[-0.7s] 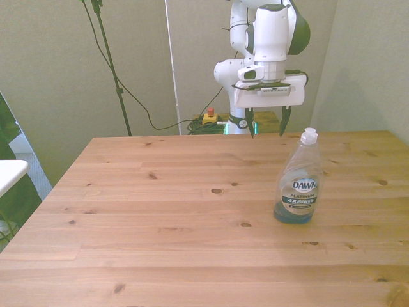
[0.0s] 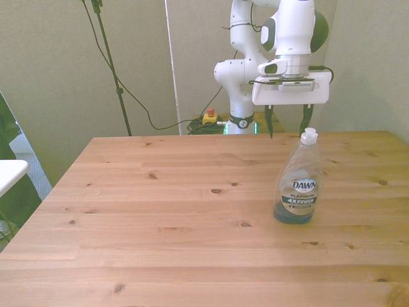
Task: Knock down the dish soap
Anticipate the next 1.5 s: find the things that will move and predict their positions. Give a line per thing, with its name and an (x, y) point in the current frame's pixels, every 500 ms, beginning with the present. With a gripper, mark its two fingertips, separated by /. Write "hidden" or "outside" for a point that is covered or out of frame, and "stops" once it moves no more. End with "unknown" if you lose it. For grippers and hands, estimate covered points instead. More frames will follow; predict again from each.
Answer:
clear Dawn dish soap bottle: (299, 182) (299, 182) (302, 188) (305, 196)
robot gripper: (272, 139)/(300, 138) (284, 149)/(307, 149) (291, 164)/(304, 165) (298, 180)/(301, 181)

